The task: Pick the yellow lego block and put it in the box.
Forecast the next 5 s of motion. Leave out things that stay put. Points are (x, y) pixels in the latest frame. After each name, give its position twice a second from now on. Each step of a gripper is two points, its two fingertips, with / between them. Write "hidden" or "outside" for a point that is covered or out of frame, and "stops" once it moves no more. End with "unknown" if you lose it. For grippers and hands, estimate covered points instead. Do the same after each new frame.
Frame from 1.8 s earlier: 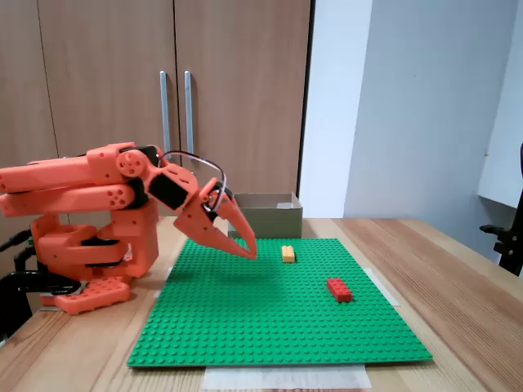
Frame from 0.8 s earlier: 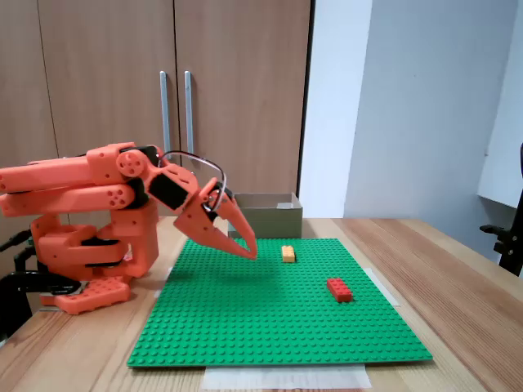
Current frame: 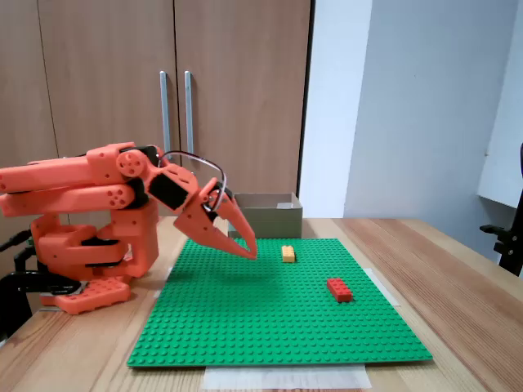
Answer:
gripper: (249, 271)/(249, 271) (249, 271)/(249, 271) (249, 271)/(249, 271) (249, 271)/(249, 271) (249, 271)/(249, 271) (249, 271)/(249, 271) (249, 271)/(249, 271) (249, 271)/(249, 271) (250, 270)/(250, 270) (249, 259)/(249, 259) (251, 238)/(251, 238)

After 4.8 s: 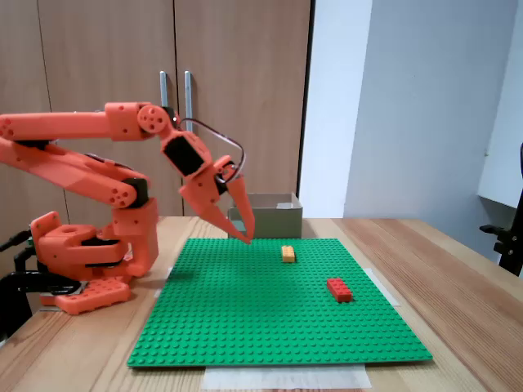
yellow lego block: (288, 254) (288, 254) (288, 254) (288, 254) (288, 254) (288, 254) (288, 254) (288, 254) (288, 254) (285, 236) (282, 190)
gripper: (250, 244)/(250, 244) (255, 237)/(261, 234) (264, 231)/(302, 215) (260, 239)/(297, 233) (270, 239)/(302, 236) (272, 242)/(301, 239) (277, 251)/(306, 250) (279, 254)/(307, 254) (277, 260)/(305, 260) (285, 255)/(294, 255) (281, 197)/(290, 195)

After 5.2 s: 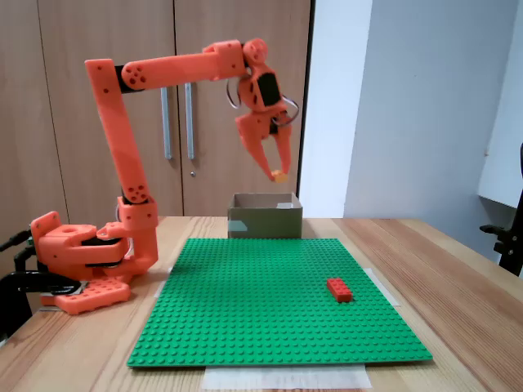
yellow lego block: (279, 176) (260, 172) hidden hidden hidden hidden hidden hidden hidden hidden hidden
gripper: (271, 170)/(279, 167) (255, 174)/(260, 170) (261, 204)/(267, 201) (263, 219)/(269, 217) (265, 217)/(270, 215) (260, 216)/(274, 211) (275, 181)/(283, 174) (293, 147)/(296, 144) (312, 157)/(312, 157) (288, 210)/(288, 210) (271, 247)/(271, 247)

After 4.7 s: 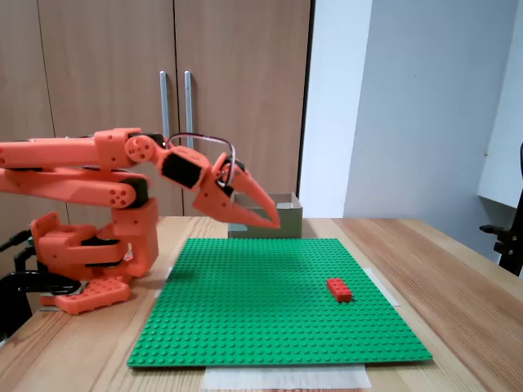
gripper: (281, 227)/(281, 227) (266, 254)/(266, 254) (255, 265)/(255, 265) (252, 269)/(252, 269) stops

